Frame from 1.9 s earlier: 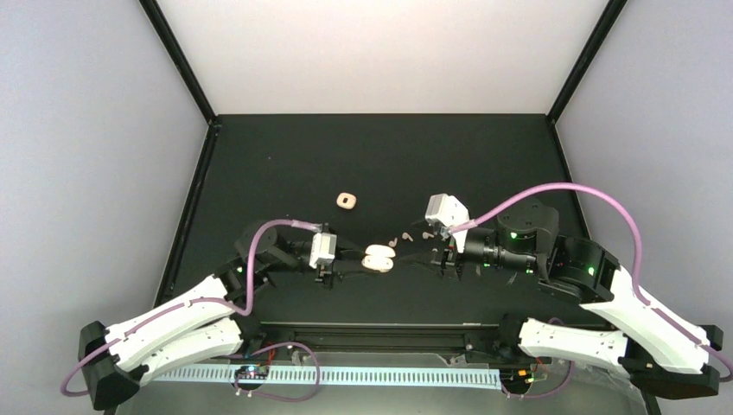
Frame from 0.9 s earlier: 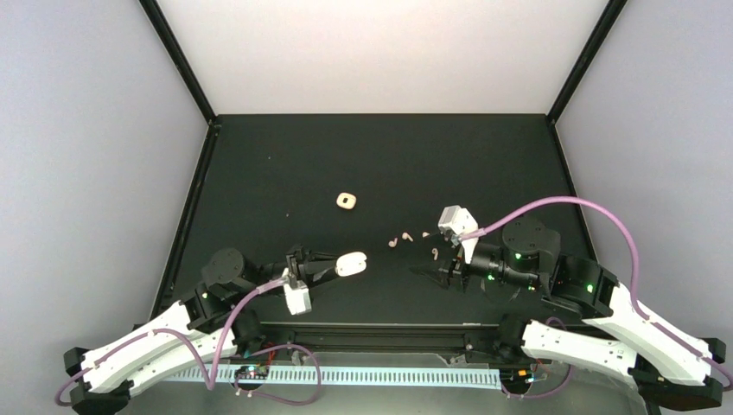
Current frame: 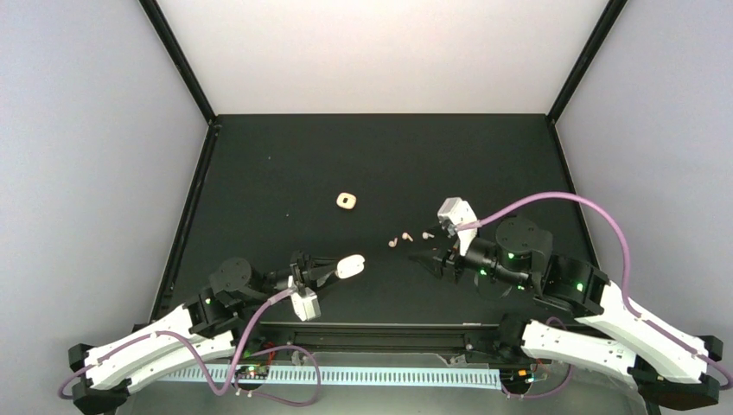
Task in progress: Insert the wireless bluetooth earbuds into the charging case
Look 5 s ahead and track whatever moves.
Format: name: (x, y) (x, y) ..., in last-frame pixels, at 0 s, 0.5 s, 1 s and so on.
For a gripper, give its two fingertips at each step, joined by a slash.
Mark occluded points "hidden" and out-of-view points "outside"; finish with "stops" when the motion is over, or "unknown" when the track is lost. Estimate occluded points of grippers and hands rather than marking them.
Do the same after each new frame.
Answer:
white earbud: hidden (435, 253) (435, 253) (435, 253) hidden hidden (435, 253) (435, 253) (436, 250) (444, 228) (452, 207)
right gripper: (421, 230)/(407, 256) (424, 213)/(427, 231) (429, 229)/(433, 251) (436, 235)/(435, 258) (434, 238)/(434, 259) (432, 241)/(432, 259) (431, 243)/(432, 258) (431, 246)/(432, 257) (433, 246)/(434, 253) (443, 225)/(444, 232) (453, 206)/(453, 212)

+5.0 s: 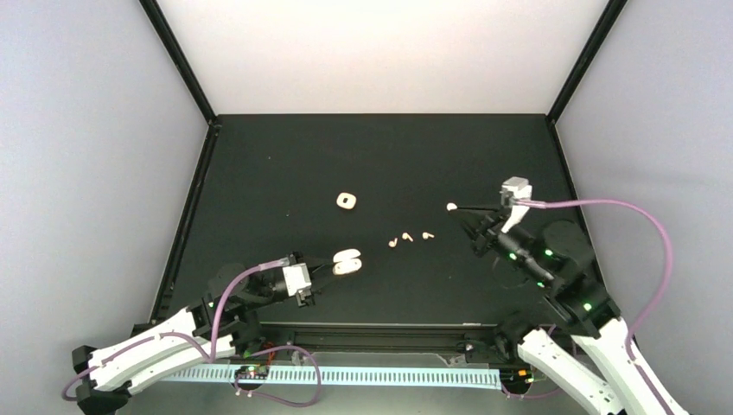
white charging case: (347, 261) (366, 259) (383, 255) (368, 250) (347, 244) (337, 244) (326, 247) (319, 250) stops
white earbud: (451, 207) (444, 233) (428, 267) hidden hidden hidden hidden hidden hidden hidden hidden
left gripper: (346, 259)/(349, 274) (365, 256)/(367, 272) (382, 253)/(383, 270) (367, 247)/(369, 264) (346, 242)/(351, 257) (336, 242)/(342, 257) (324, 245)/(330, 259) (318, 248)/(325, 262) stops
right gripper: (452, 205)/(452, 212) (448, 218)/(448, 225) (438, 233)/(439, 242) (443, 227)/(438, 236) (452, 217)/(438, 227) (445, 214)/(431, 225) (434, 214)/(425, 230) (421, 217)/(416, 233) (408, 223)/(409, 236) (397, 229)/(404, 240) (399, 231)/(406, 240)

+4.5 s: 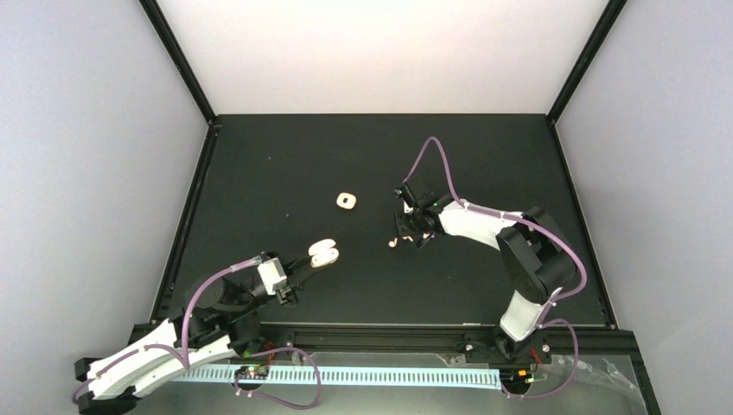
white charging case: (323, 253) (324, 254) (324, 255) (324, 255) (325, 255) (325, 256) (325, 257) (325, 257) (325, 257) (338, 253) (372, 241)
left gripper: (322, 251)/(328, 265) (322, 252)/(328, 265) (322, 252)/(328, 266) (323, 252)/(328, 266) (323, 253)/(329, 267) (323, 254)/(329, 268) (323, 255)/(329, 268) (323, 255)/(329, 268) (323, 255)/(329, 268) (336, 251)/(341, 265) (370, 239)/(375, 254)
right gripper: (397, 229)/(404, 240) (399, 232)/(406, 240) (400, 234)/(408, 240) (401, 235)/(409, 240) (403, 235)/(409, 239) (402, 236)/(409, 238) (402, 236)/(409, 238) (403, 232)/(409, 235) (404, 223)/(408, 227) (415, 210)/(417, 216) (430, 217)/(429, 225)

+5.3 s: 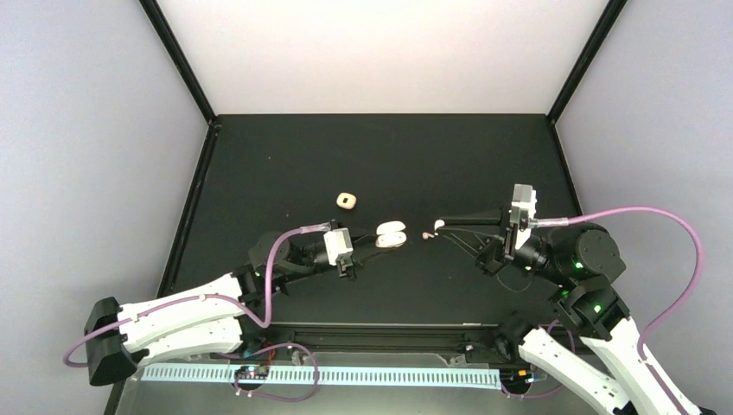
white charging case: (391, 235) (390, 237) (384, 239) (379, 240) (376, 241) (380, 242) (394, 239) (399, 226) (391, 197) (387, 180) (385, 180)
white earbud: (439, 226) (442, 242) (446, 256) (445, 255) (445, 252) (437, 244) (415, 235) (402, 214) (395, 191) (390, 177) (388, 178)
left gripper: (388, 233)/(393, 249) (387, 234)/(392, 250) (382, 236)/(386, 252) (377, 236)/(382, 254) (375, 237)/(379, 254) (379, 239)/(382, 256) (393, 236)/(394, 253) (397, 224)/(400, 240) (389, 196)/(395, 211) (383, 180)/(391, 194) (382, 181)/(390, 195)
right gripper: (439, 221)/(436, 230) (442, 236)/(441, 248) (445, 249)/(446, 262) (444, 248)/(446, 262) (444, 245)/(446, 258) (436, 238)/(437, 250) (415, 229)/(415, 241) (403, 209)/(401, 220) (398, 186)/(392, 196) (395, 174)/(387, 182) (393, 176)/(385, 183)

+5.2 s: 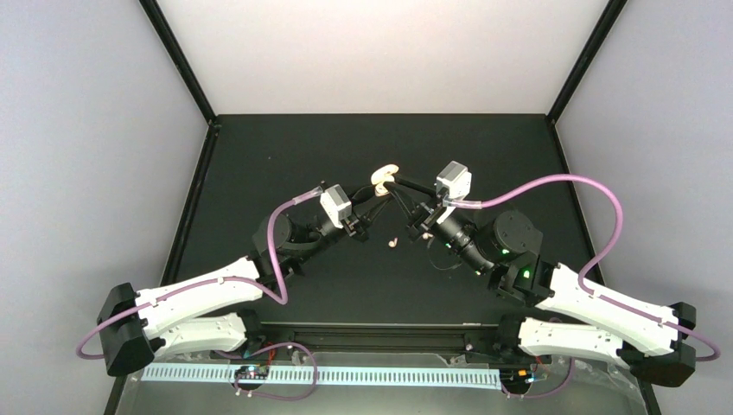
white charging case: (385, 180) (385, 181) (387, 182) (387, 183) (388, 183) (389, 184) (389, 183) (389, 183) (389, 183) (389, 182) (376, 209)
white earbud: (387, 179) (386, 179) (387, 181) (387, 181) (387, 181) (387, 183) (386, 183) (388, 184) (393, 213) (403, 312) (411, 319)
left gripper: (381, 181)/(389, 195) (382, 183)/(390, 196) (383, 183)/(391, 197) (384, 184)/(392, 198) (385, 185)/(393, 198) (386, 185)/(393, 199) (386, 185)/(393, 198) (386, 185)/(393, 198) (386, 185)/(393, 198) (386, 185)/(393, 199) (374, 209)/(379, 224)
right gripper: (393, 177)/(385, 183) (392, 177)/(384, 184) (393, 178)/(384, 185) (393, 179)/(384, 186) (393, 180)/(385, 187) (392, 181)/(384, 188) (392, 181)/(384, 189) (394, 181)/(385, 190) (397, 182)/(387, 191) (401, 184)/(390, 193) (433, 200)/(416, 211)

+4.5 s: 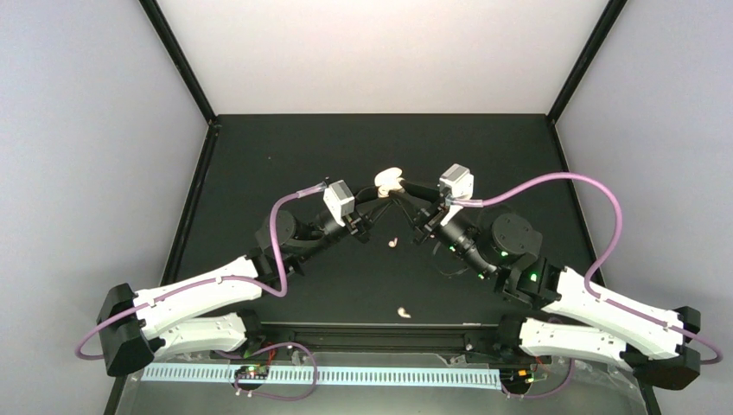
white charging case: (389, 182) (376, 209) (364, 234) (351, 243) (334, 244) stops
white earbud: (403, 312) (411, 319) (418, 326) (418, 326) (418, 326) hidden hidden hidden hidden hidden (418, 326)
left gripper: (386, 185)/(393, 198) (374, 208)/(379, 223) (362, 232)/(367, 248) (349, 240)/(355, 255) (332, 241)/(338, 256) stops
right gripper: (401, 183)/(389, 193) (433, 200)/(416, 211) (461, 216)/(441, 228) (446, 254)/(436, 265) (422, 309)/(423, 317) (415, 323)/(419, 329) (412, 325)/(418, 330) (412, 325)/(419, 330) (413, 325)/(420, 329) (412, 321)/(419, 326) (411, 318)/(418, 323)

